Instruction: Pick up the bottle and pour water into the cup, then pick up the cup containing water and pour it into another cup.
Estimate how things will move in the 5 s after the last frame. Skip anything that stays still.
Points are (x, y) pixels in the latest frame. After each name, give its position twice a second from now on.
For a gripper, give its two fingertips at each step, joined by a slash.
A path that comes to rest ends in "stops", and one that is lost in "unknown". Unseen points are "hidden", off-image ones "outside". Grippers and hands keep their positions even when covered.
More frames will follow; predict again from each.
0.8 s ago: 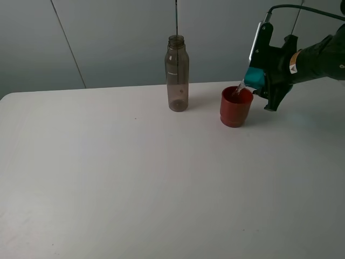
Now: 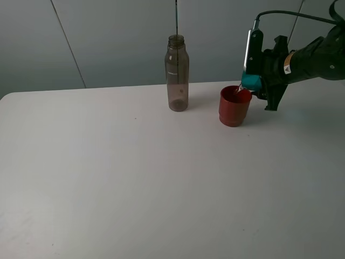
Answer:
teal plastic cup: (257, 78) (256, 77) (255, 74) (253, 71) (252, 70) (251, 65) (255, 43) (232, 59) (191, 108) (180, 129) (176, 133)
black robot gripper: (252, 93)/(258, 61) (253, 91)/(254, 59) (253, 89)/(251, 57) (254, 86)/(247, 56) (256, 84)/(245, 56) (257, 79)/(243, 52) (250, 59)/(253, 28) (207, 73)/(232, 49) (167, 114)/(190, 95) (160, 137)/(182, 115) (159, 144)/(180, 120)

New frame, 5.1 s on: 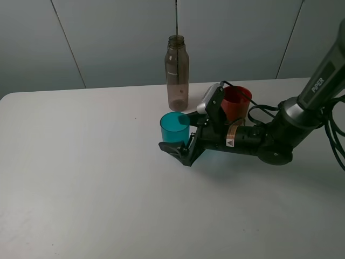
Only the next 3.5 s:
black robot gripper: (158, 144)/(180, 119) (166, 88)/(178, 80) (232, 58)/(238, 56) outside outside outside outside outside

